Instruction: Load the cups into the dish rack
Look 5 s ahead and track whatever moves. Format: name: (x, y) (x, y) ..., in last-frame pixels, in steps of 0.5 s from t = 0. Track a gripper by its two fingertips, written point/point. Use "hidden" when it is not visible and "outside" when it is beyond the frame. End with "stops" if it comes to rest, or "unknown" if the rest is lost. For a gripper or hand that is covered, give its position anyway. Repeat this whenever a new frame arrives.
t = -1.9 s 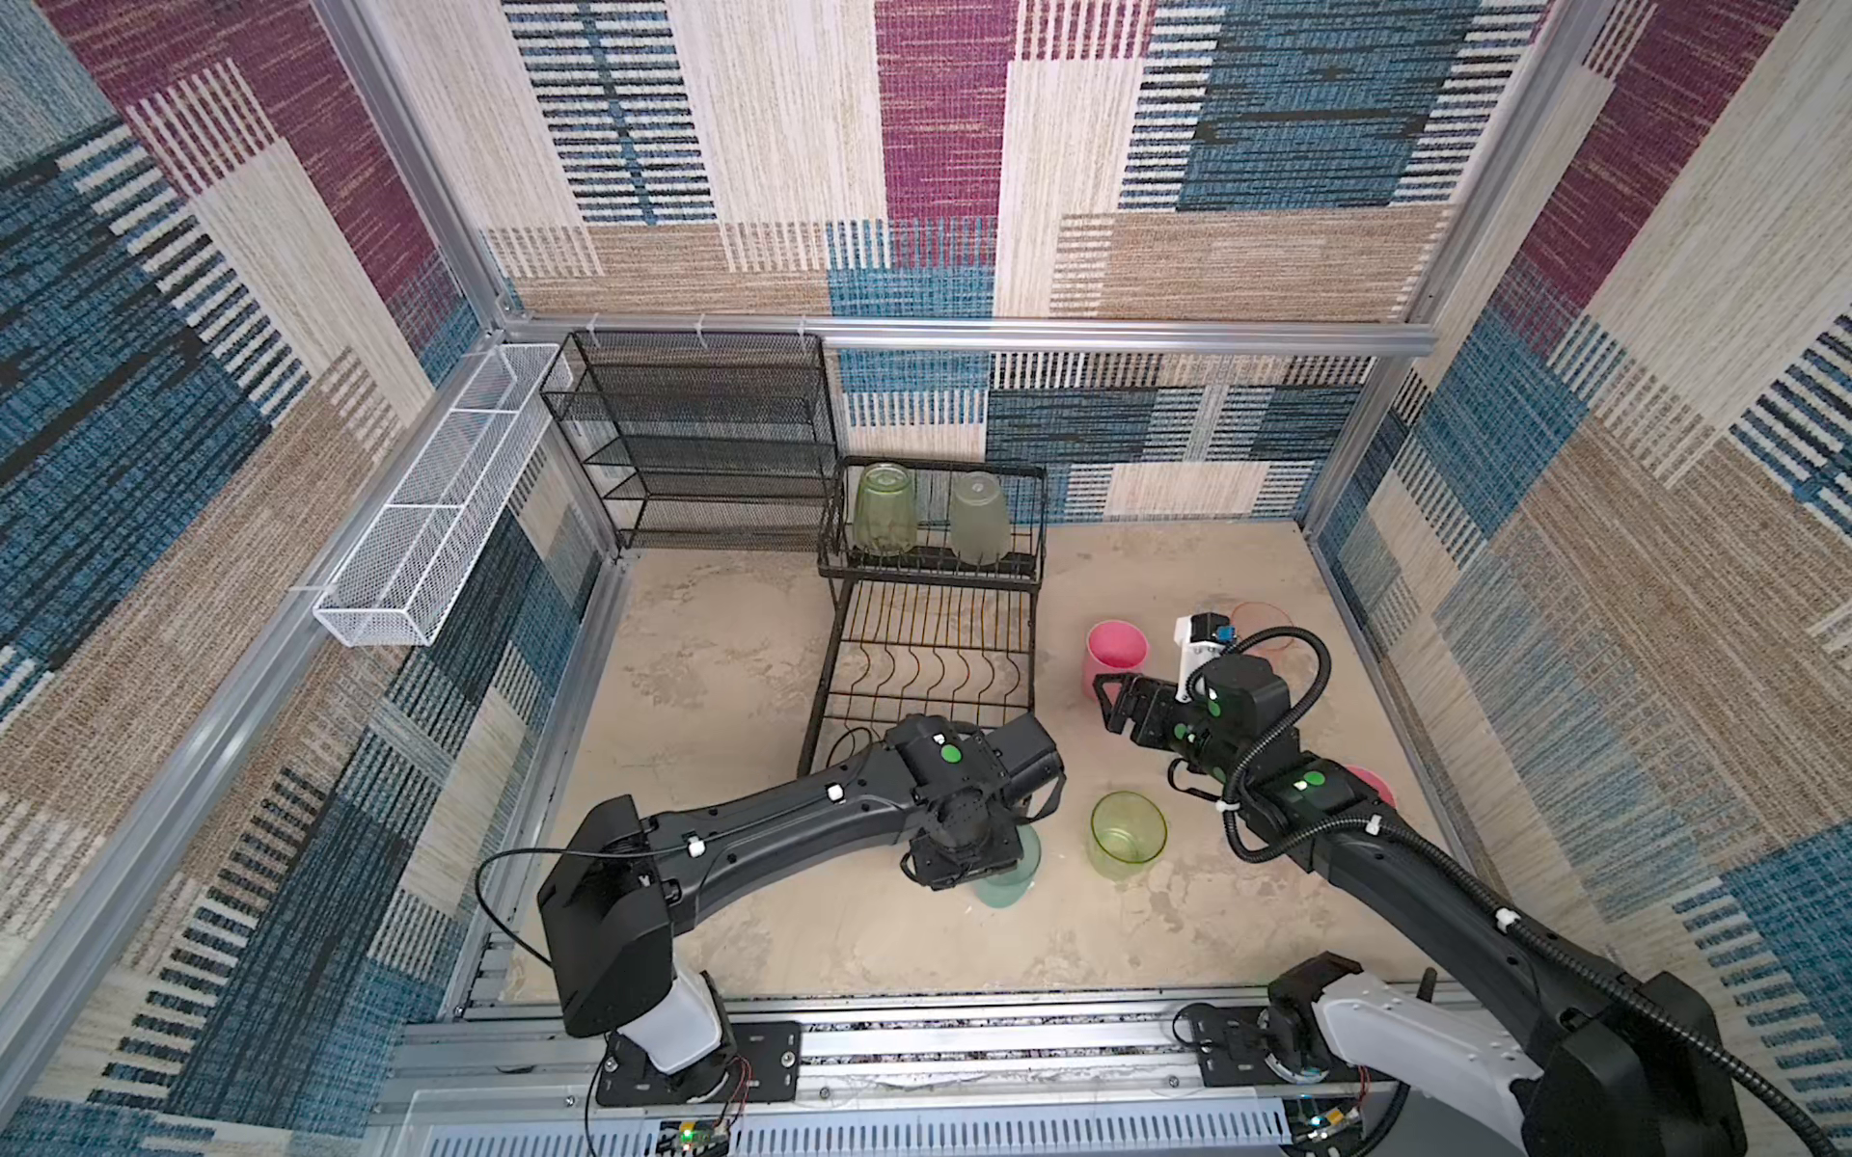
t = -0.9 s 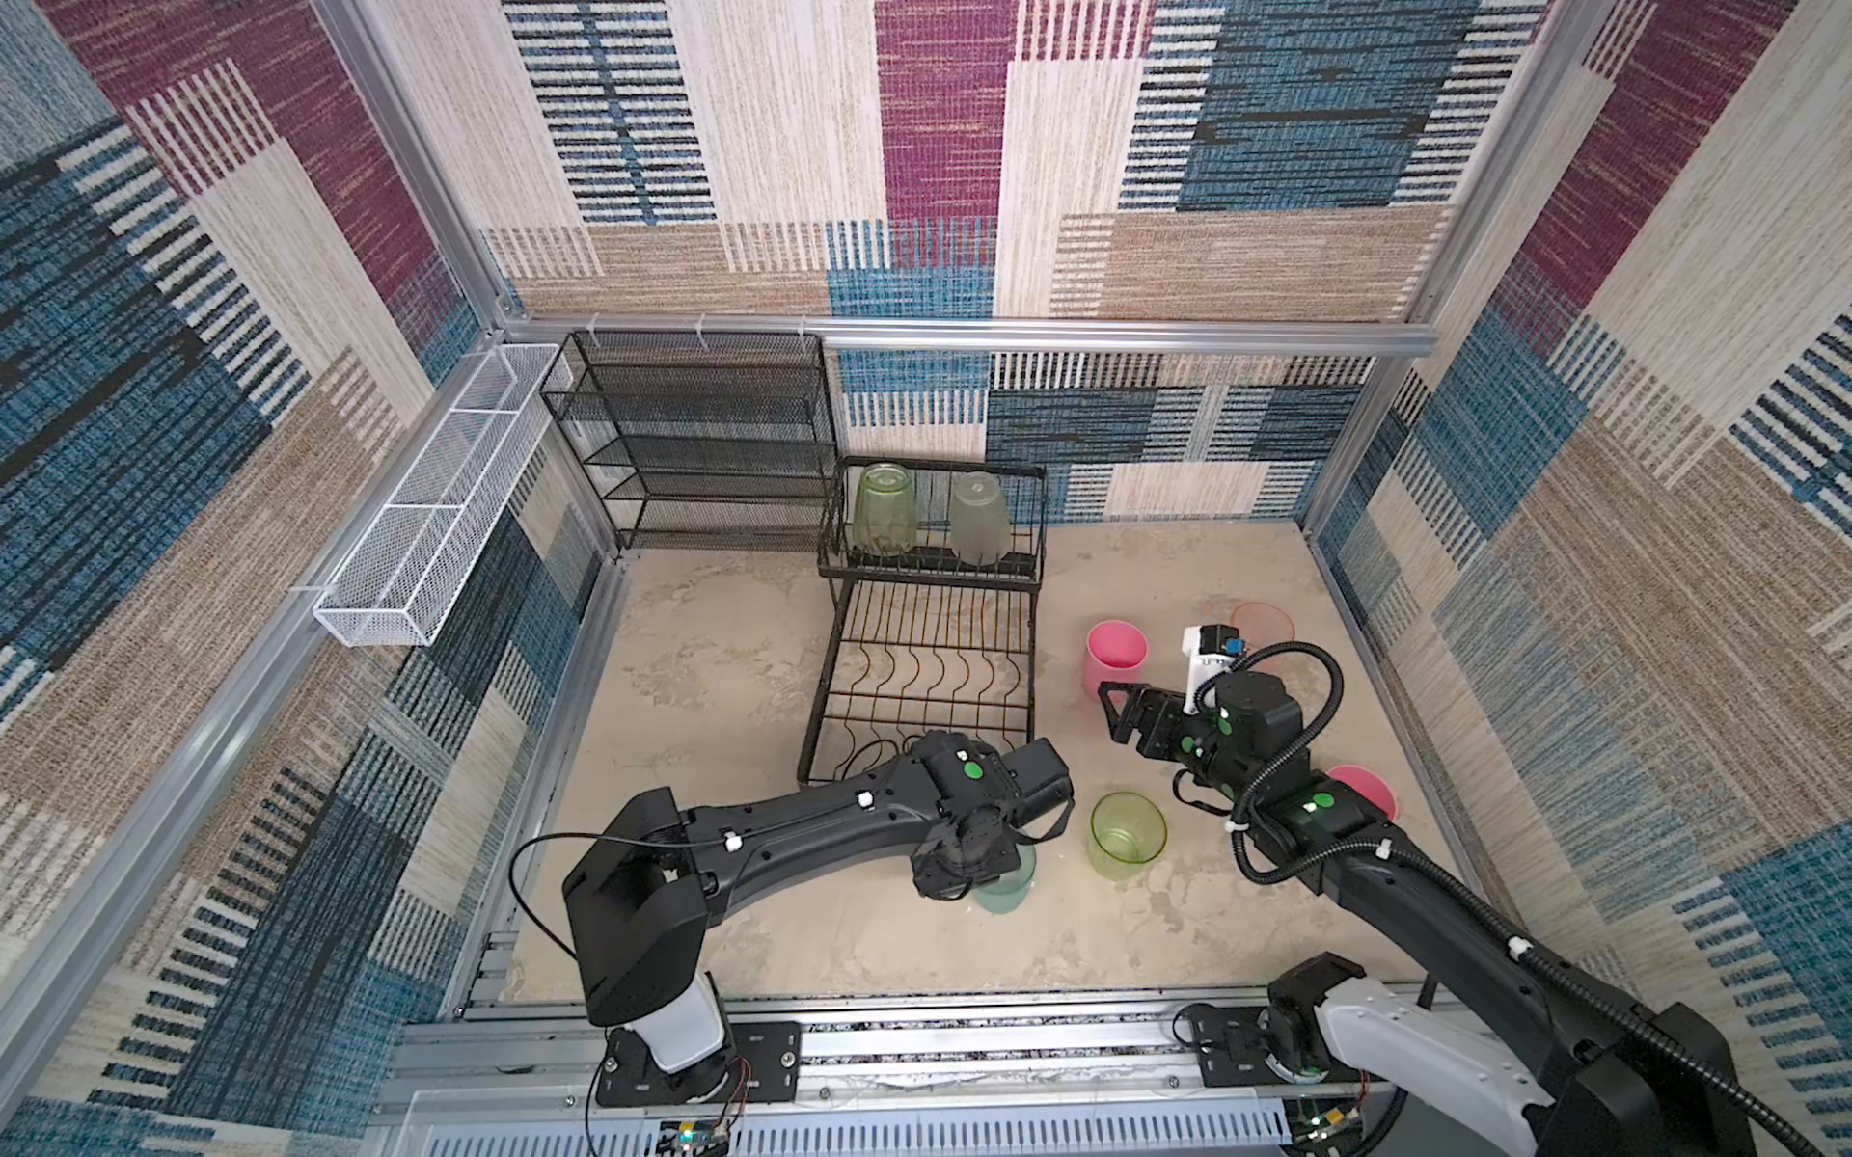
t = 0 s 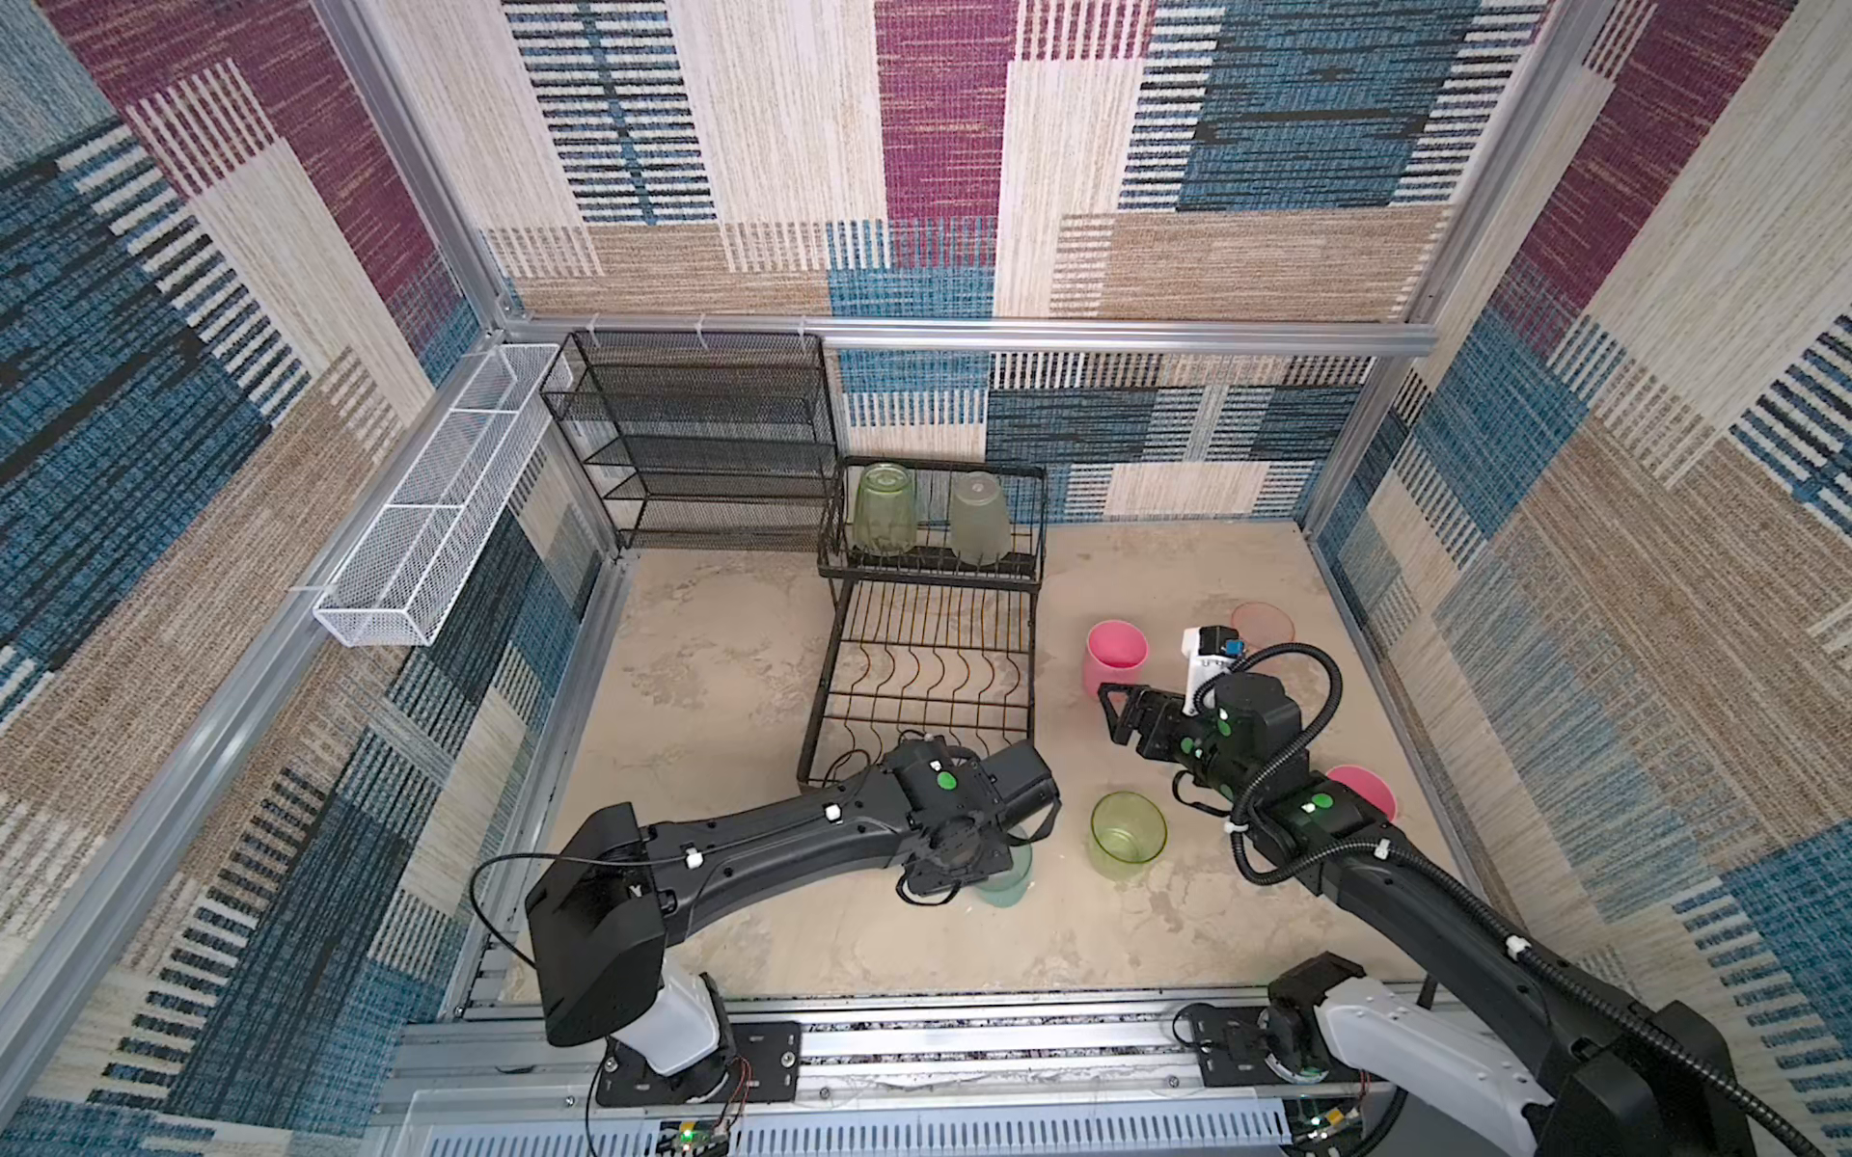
translucent teal cup: (998, 865) (1001, 859) (988, 790) (984, 728) (1012, 697) (1040, 665) (1069, 640) (1102, 645) (1114, 645) (1131, 633) (1115, 643)
robot's left gripper: (959, 866)/(965, 865) (960, 859)/(966, 858) (924, 804)/(929, 802) (939, 734)/(942, 732) (970, 691)/(972, 689) (990, 670)/(992, 668) (1030, 653)/(1032, 652) (1068, 652)/(1071, 651) (1078, 656)/(1080, 655) (1050, 668)/(1070, 657) (960, 691)/(999, 671)
robot's right gripper: (1101, 689)/(1157, 699) (1102, 686)/(1158, 695) (1095, 665)/(1149, 673) (1079, 631)/(1117, 653) (1070, 607)/(1090, 648) (1100, 613)/(1100, 668) (1103, 600)/(1097, 659) (1113, 595)/(1106, 652) (1122, 598)/(1117, 644) (1141, 583)/(1147, 623) (1087, 610)/(1126, 624)

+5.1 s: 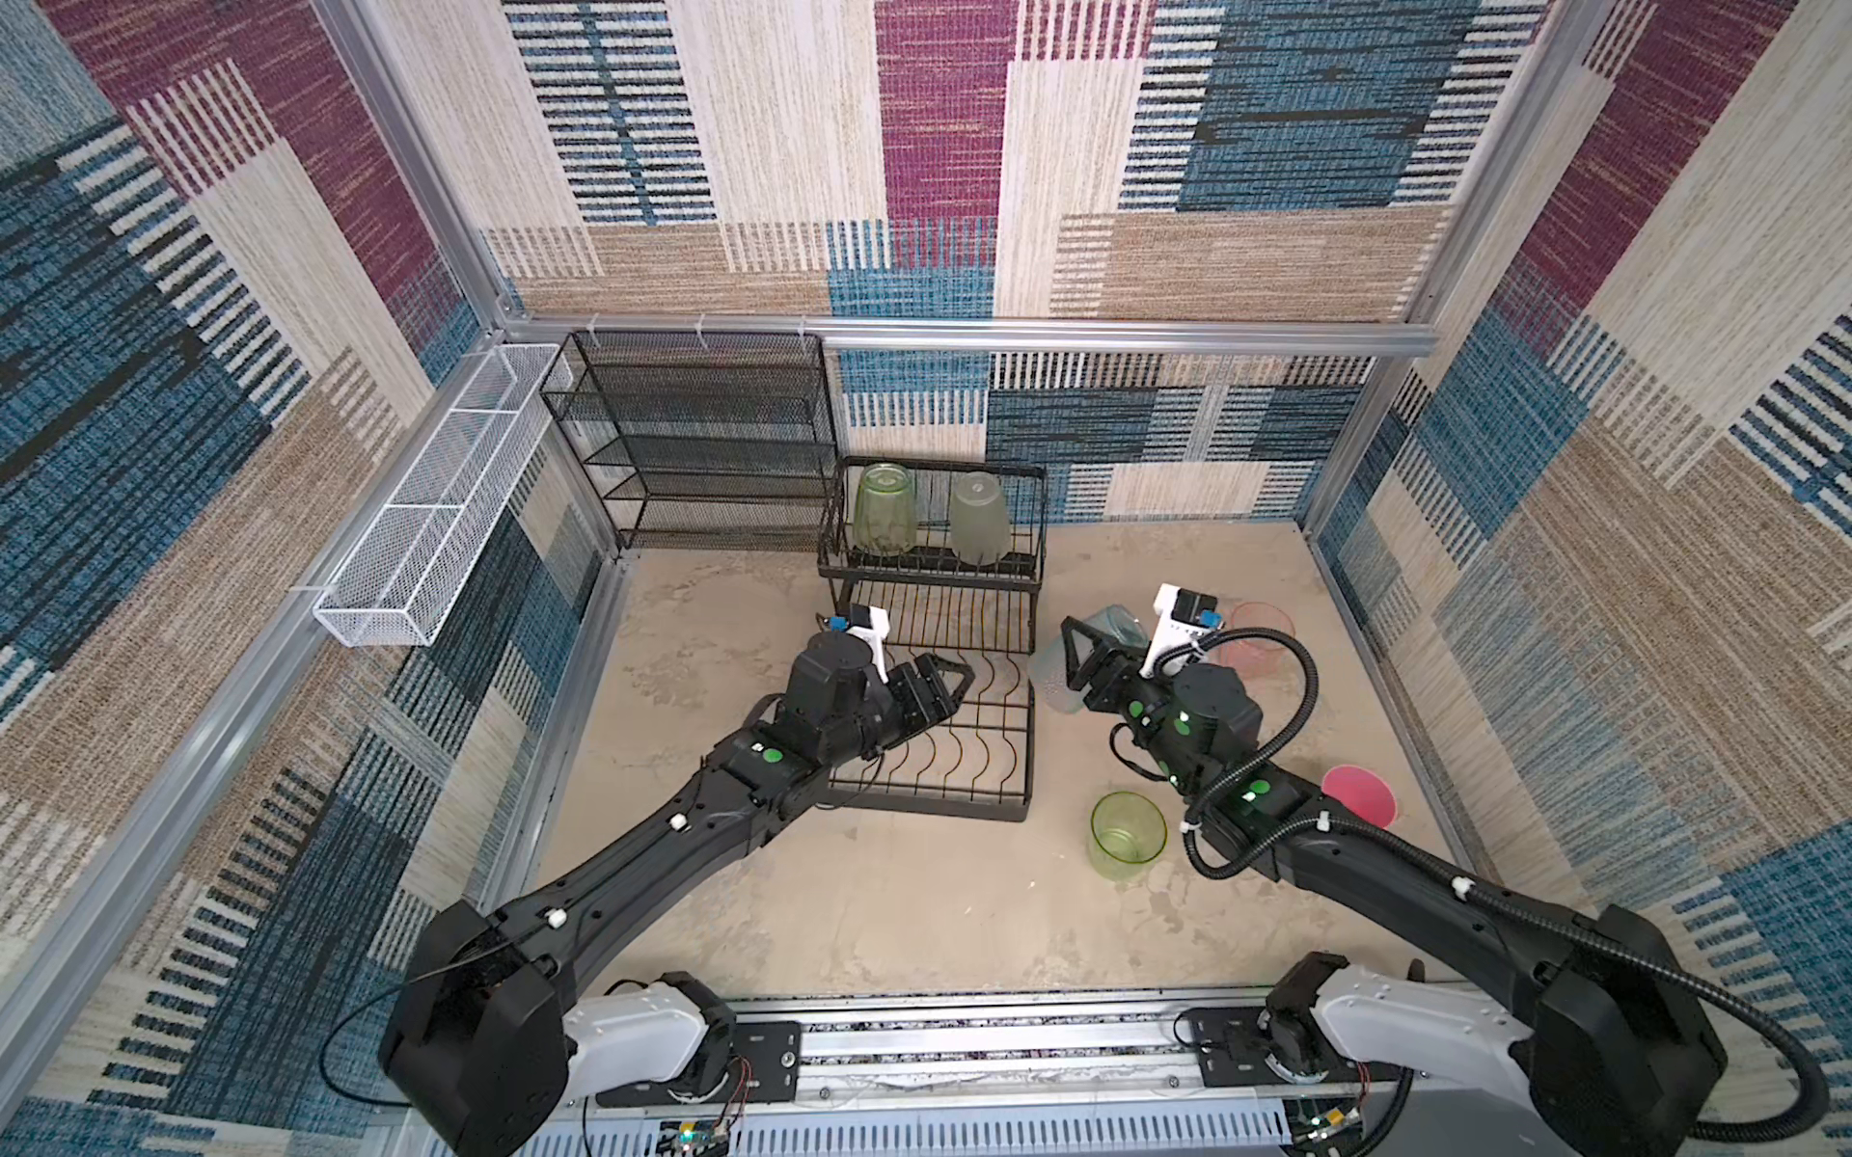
translucent teal cup: (1111, 645) (1019, 659) (984, 657) (978, 652) (975, 649) stops
robot's left gripper: (931, 697)/(971, 673) (826, 712)/(872, 681) (789, 720)/(838, 690) (781, 731)/(830, 701) (778, 740)/(825, 708) (777, 741)/(823, 710) stops
robot's right gripper: (1067, 622)/(1111, 630) (984, 649)/(1036, 641) (956, 640)/(1007, 631) (947, 639)/(999, 629) (950, 635)/(1000, 626) (954, 620)/(1004, 612) (954, 616)/(1004, 609) (951, 617)/(1003, 609) (951, 621)/(1005, 614) (950, 627)/(1014, 618) (951, 625)/(1020, 616)

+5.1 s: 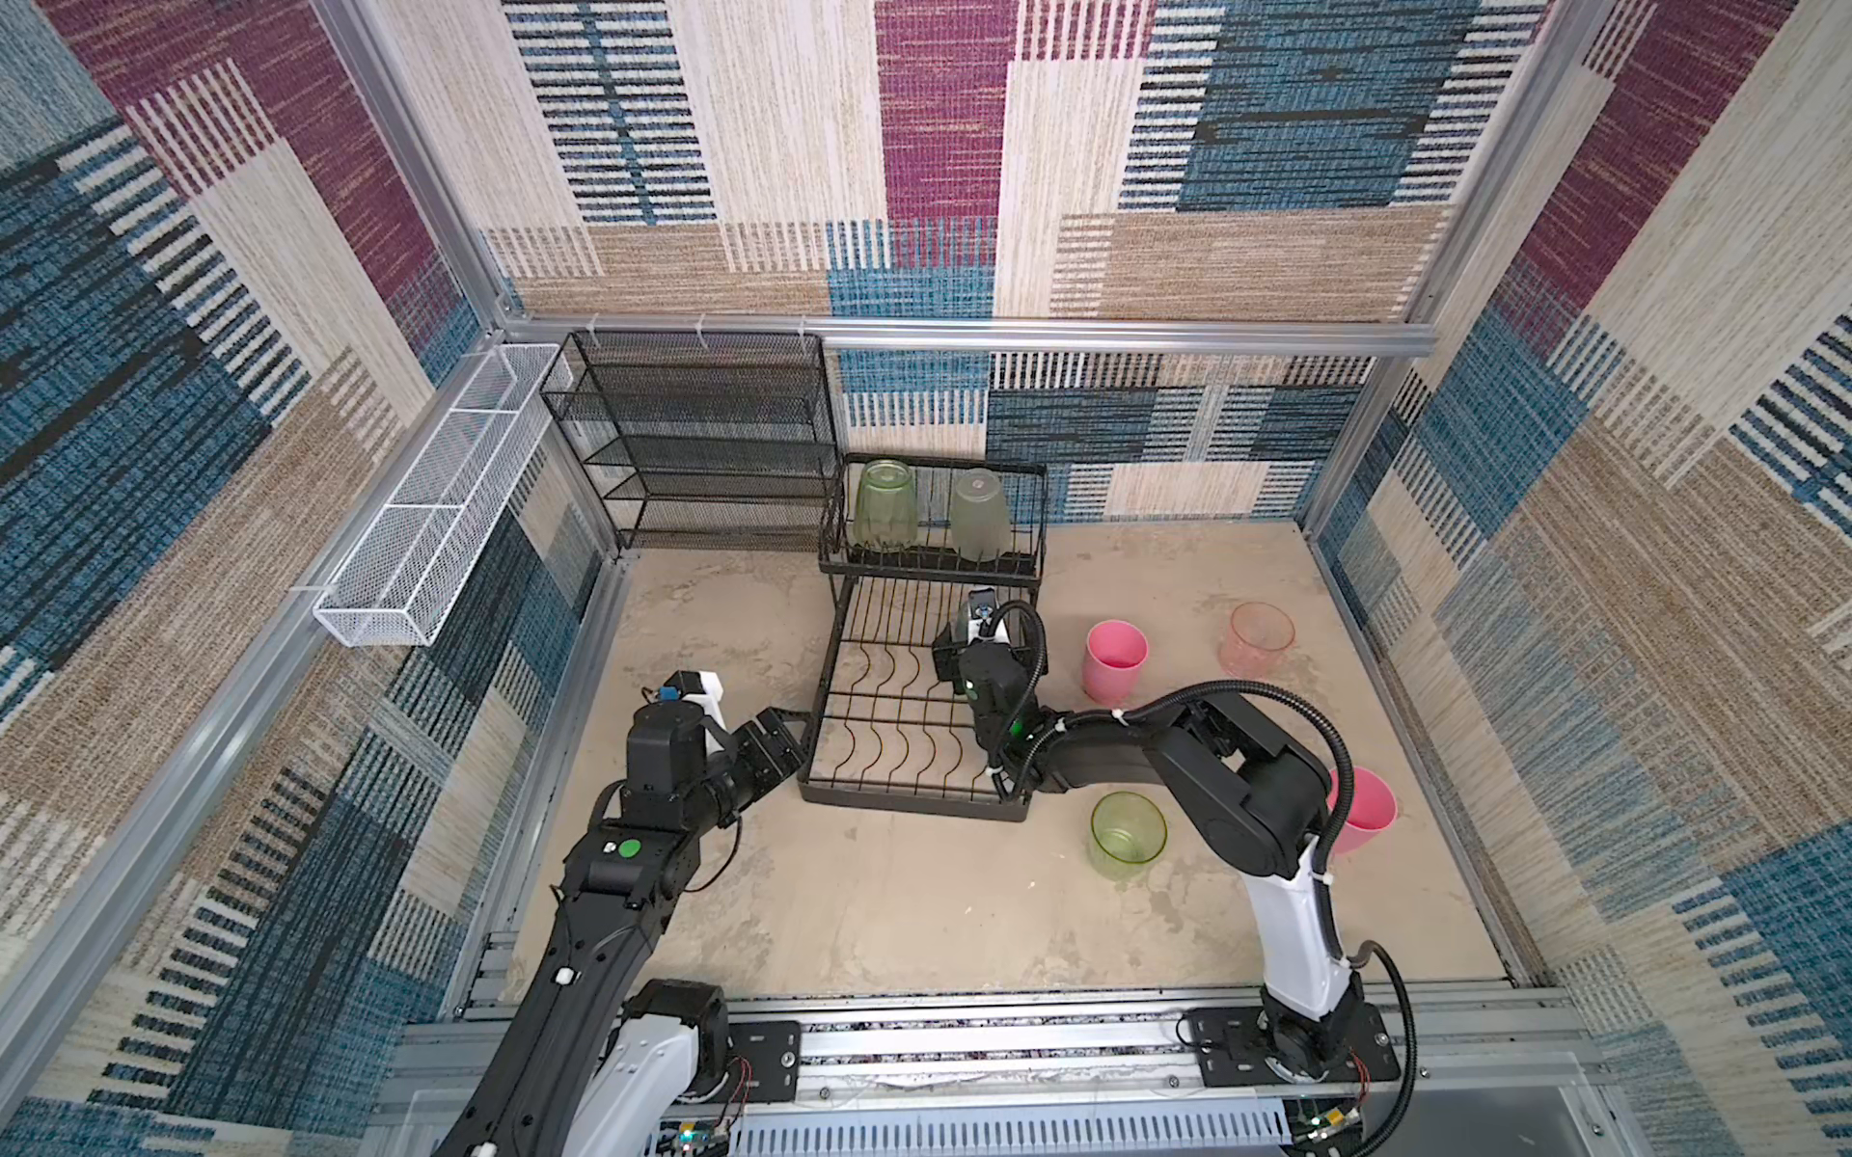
robot's left gripper: (770, 752)/(812, 719) (768, 754)/(813, 718) (766, 757)/(812, 720) (768, 763)/(813, 727) (781, 764)/(826, 730) (852, 761)/(908, 749) (886, 762)/(950, 767) (879, 757)/(944, 763) (875, 755)/(942, 760) (862, 749)/(932, 752) (828, 732)/(890, 707)
robot's right gripper: (952, 625)/(1021, 616) (954, 634)/(1025, 623) (958, 647)/(1030, 635) (981, 672)/(1058, 661) (1040, 688)/(1115, 683) (1067, 718)/(1126, 718) (1075, 796)/(1109, 793) (1080, 843)/(1104, 840) (1091, 834)/(1093, 833) (1076, 791)/(1080, 790) (1009, 706)/(1012, 705)

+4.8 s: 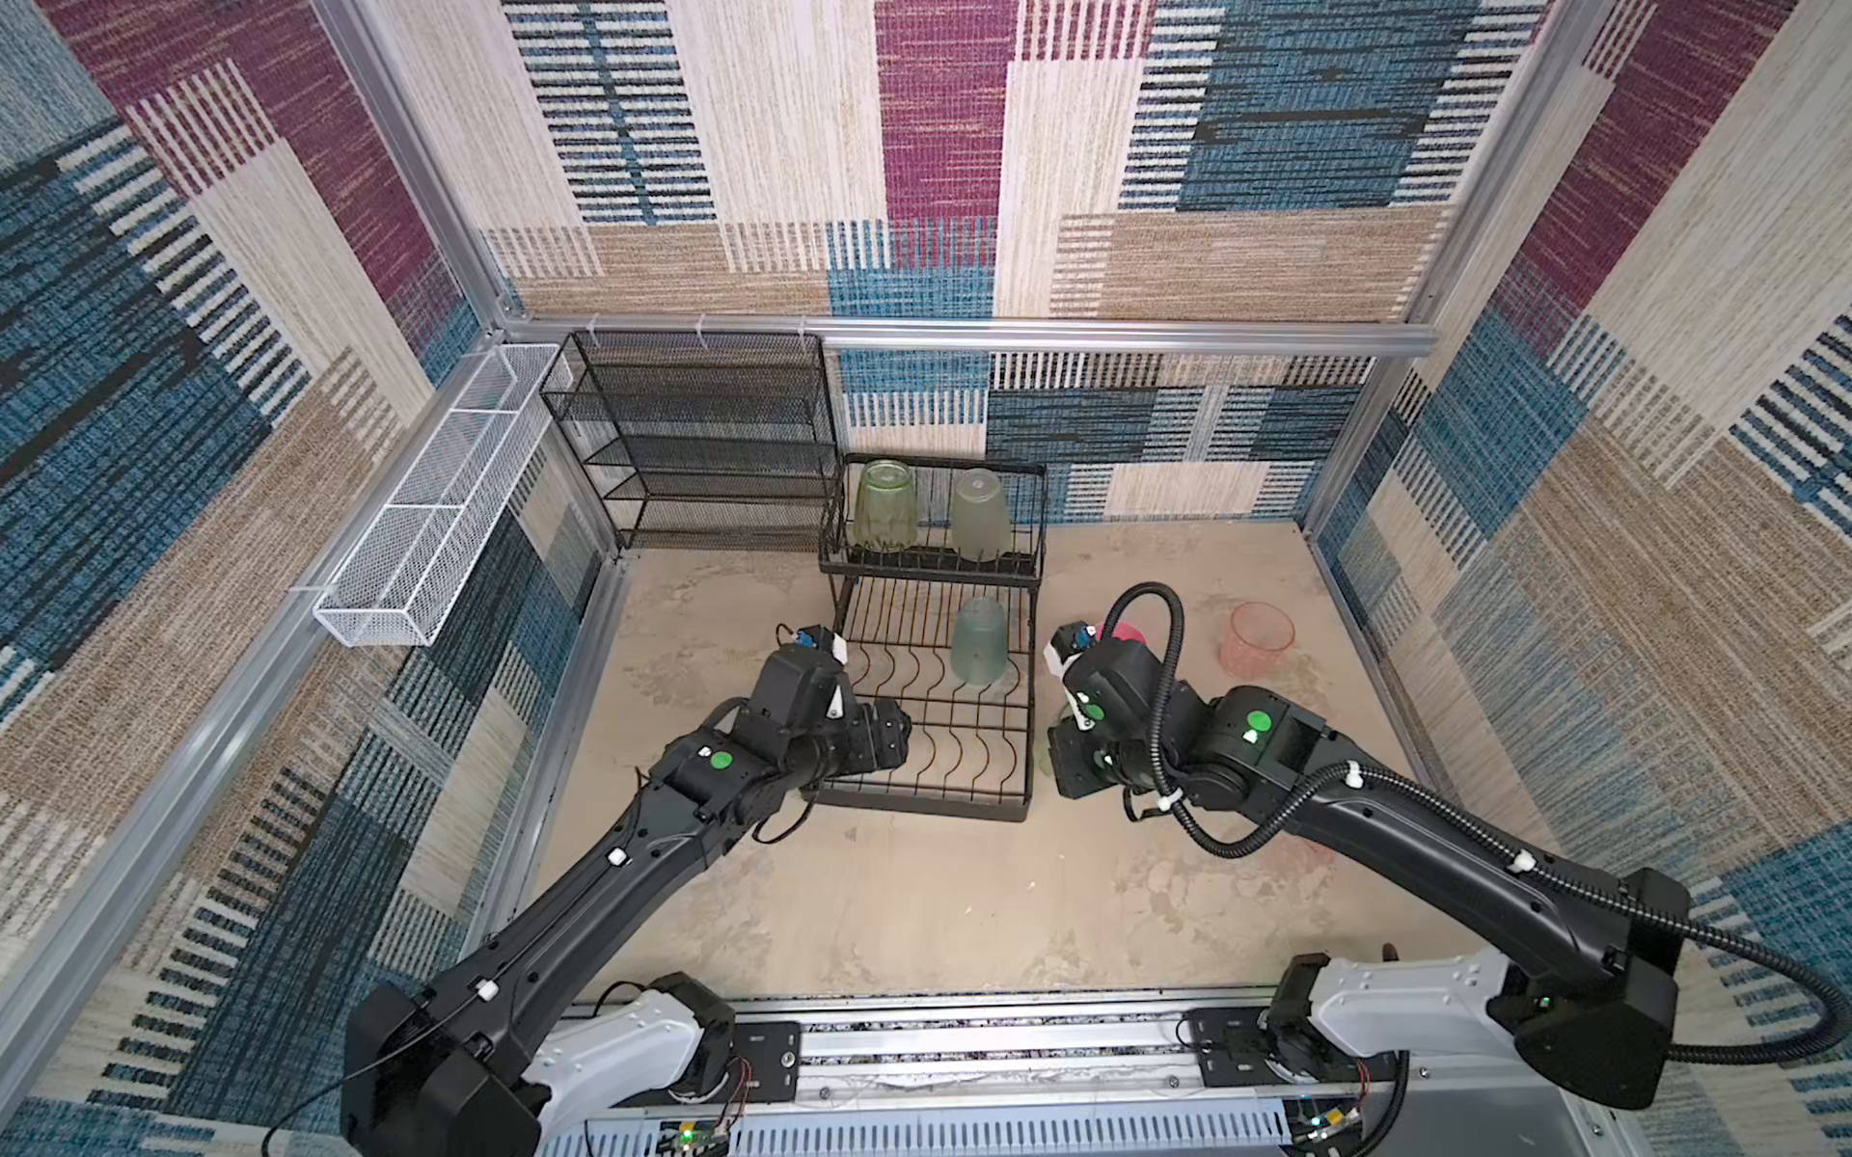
translucent green cup: hidden hidden hidden (882, 644) (866, 638) (852, 634) (847, 638) (850, 647) (876, 670) (901, 694) (933, 712)
robot's left gripper: (841, 735)/(909, 724) (817, 716)/(861, 671) (833, 698)/(837, 637) (843, 681)/(827, 618) (853, 655)/(832, 593) (856, 652)/(836, 593) (851, 650)/(835, 601) (844, 656)/(832, 608) (829, 654)/(832, 608) (852, 673)/(892, 646) (906, 690)/(963, 685)
robot's right gripper: (1053, 744)/(1056, 743) (945, 675)/(948, 674) (909, 677)/(911, 675) (890, 665)/(891, 663) (875, 659)/(877, 657) (867, 654)/(868, 653) (864, 658)/(865, 656) (862, 661)/(872, 648) (919, 631)/(932, 625) (1058, 641)/(1075, 642) (1100, 649)/(1116, 653)

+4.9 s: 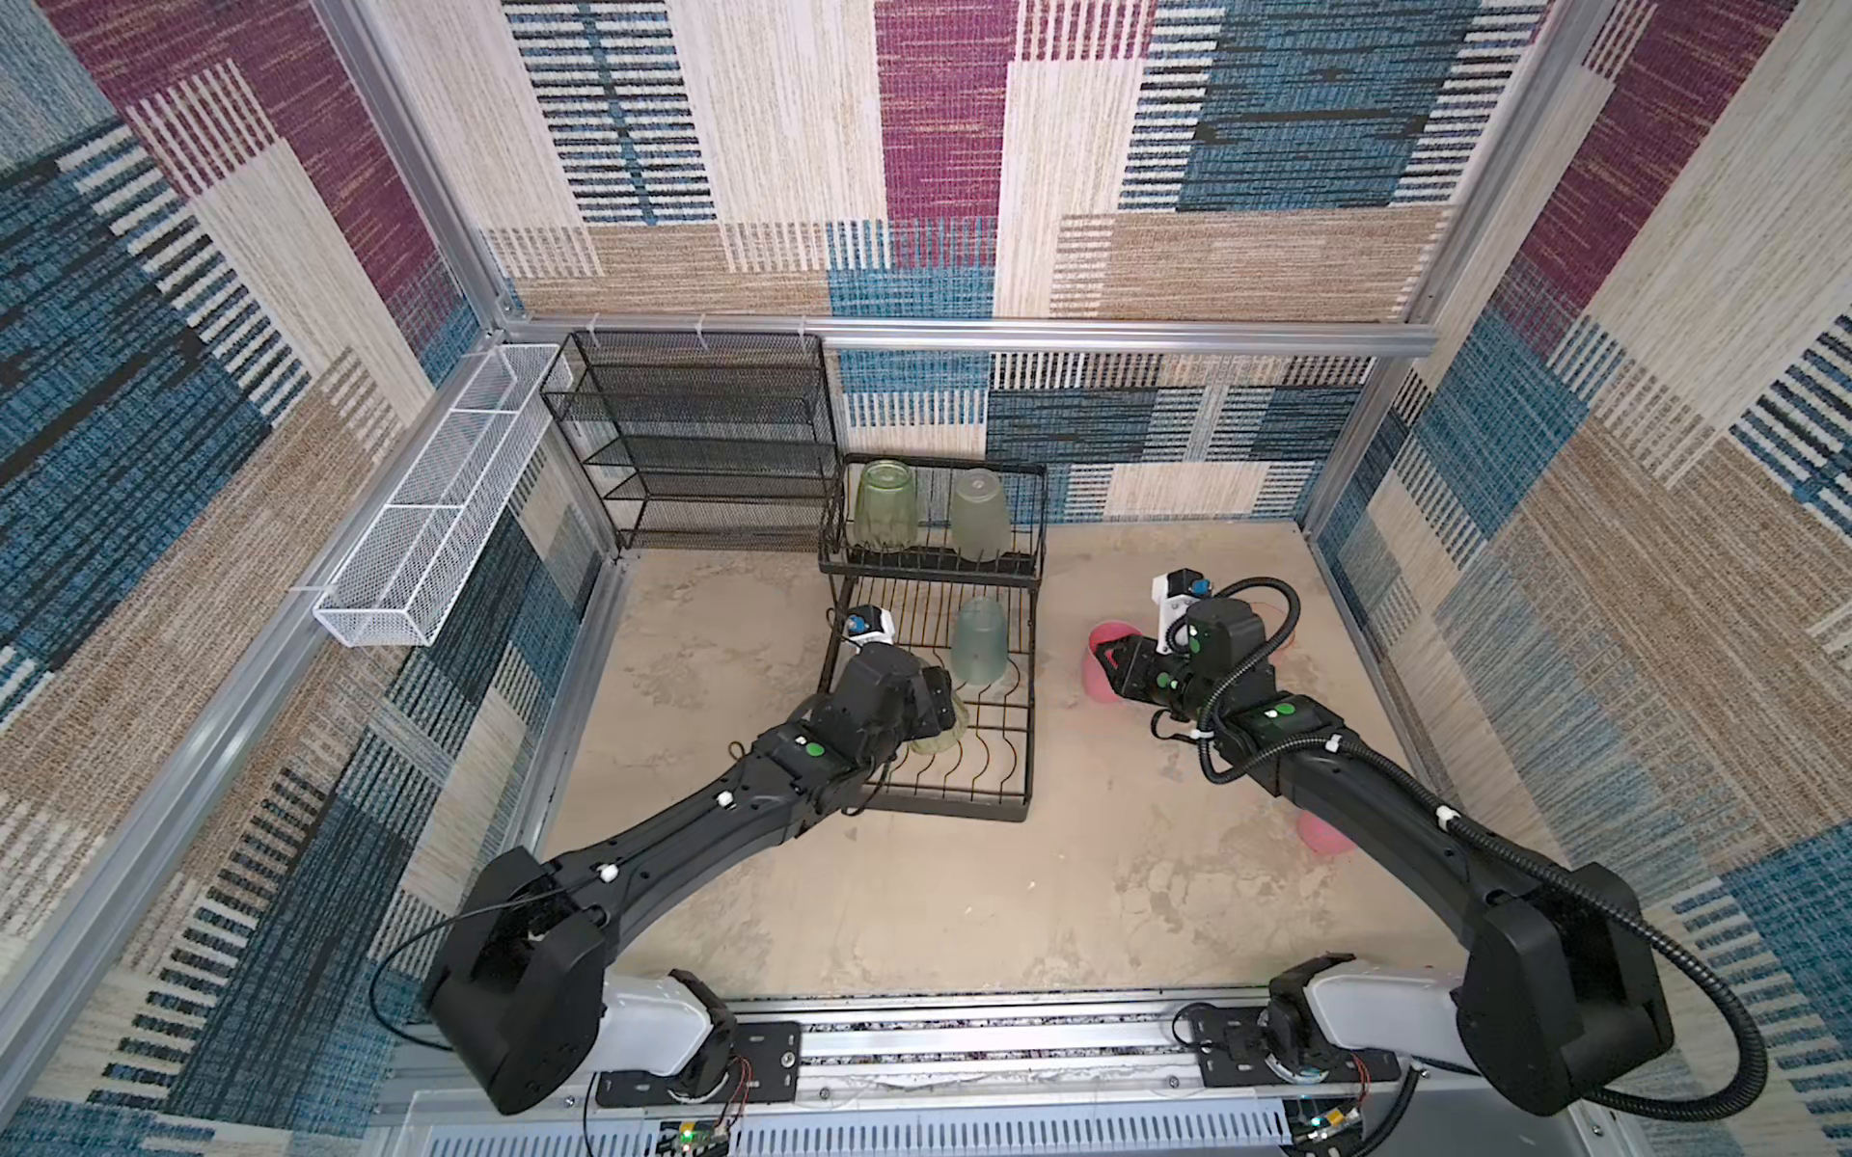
translucent green cup: (926, 712) (961, 716) (984, 715) stops
robot's left gripper: (893, 688)/(948, 678) (956, 695)/(1012, 705) (972, 687)/(1027, 698) (973, 684)/(1027, 697) (967, 680)/(1027, 695) (960, 683)/(1029, 703) (948, 683)/(1022, 704) (925, 681)/(1002, 701) (922, 681)/(999, 701) (906, 690)/(984, 705) (877, 713)/(956, 716)

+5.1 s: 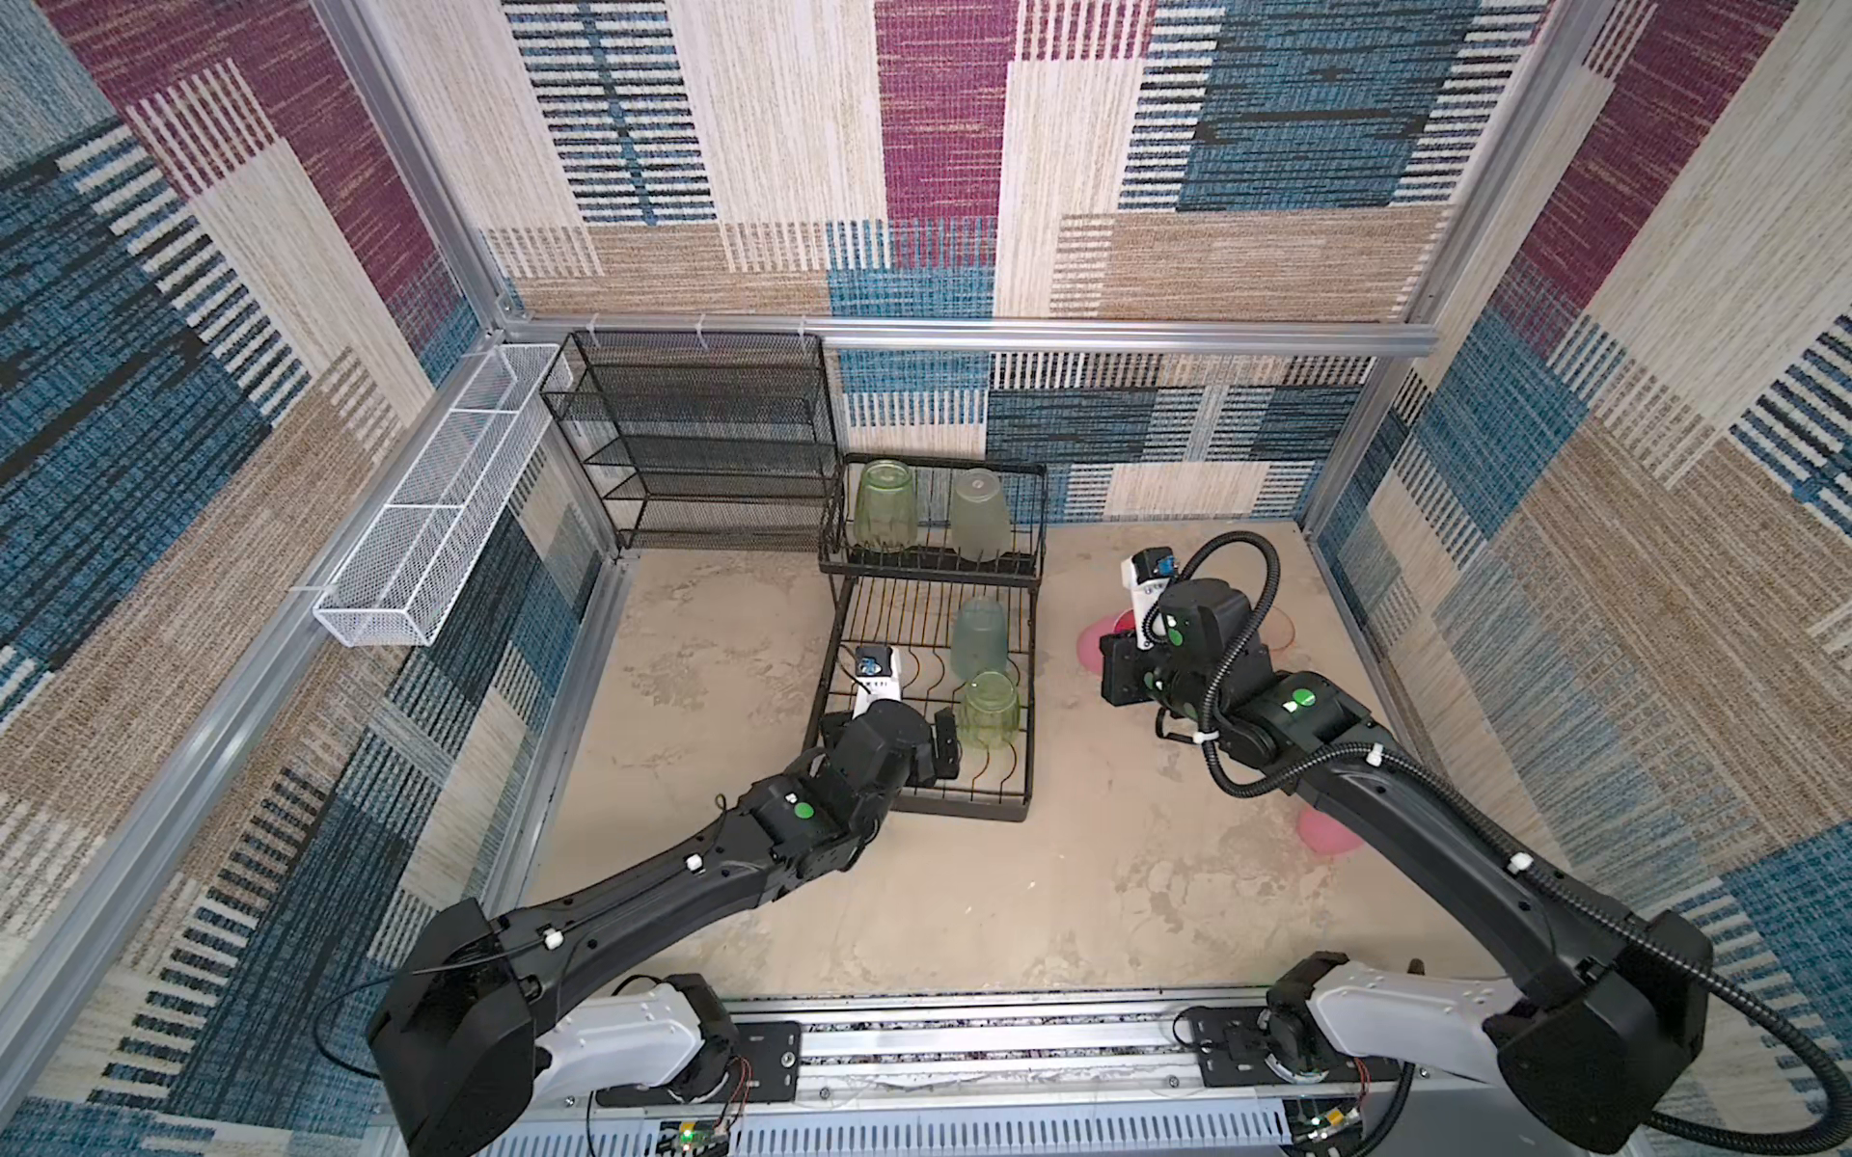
opaque pink cup: (1108, 645) (1010, 645) (915, 651) (871, 642) (836, 636) (825, 639) (819, 639) (819, 639) (814, 637) (850, 664) (888, 697)
robot's left gripper: (868, 712)/(947, 712) (813, 696)/(883, 669) (795, 704)/(819, 637) (820, 691)/(809, 621) (827, 675)/(806, 607) (830, 665)/(808, 600) (826, 655)/(807, 605) (821, 652)/(805, 603) (808, 645)/(809, 598) (832, 659)/(869, 631) (872, 691)/(926, 688)
robot's right gripper: (1101, 643)/(1104, 642) (1005, 654)/(1008, 652) (913, 666)/(916, 664) (872, 655)/(874, 653) (844, 651)/(846, 649) (826, 654)/(828, 652) (818, 657)/(820, 655) (819, 671)/(839, 646) (852, 665)/(879, 641) (961, 635)/(997, 623) (1023, 631)/(1059, 625)

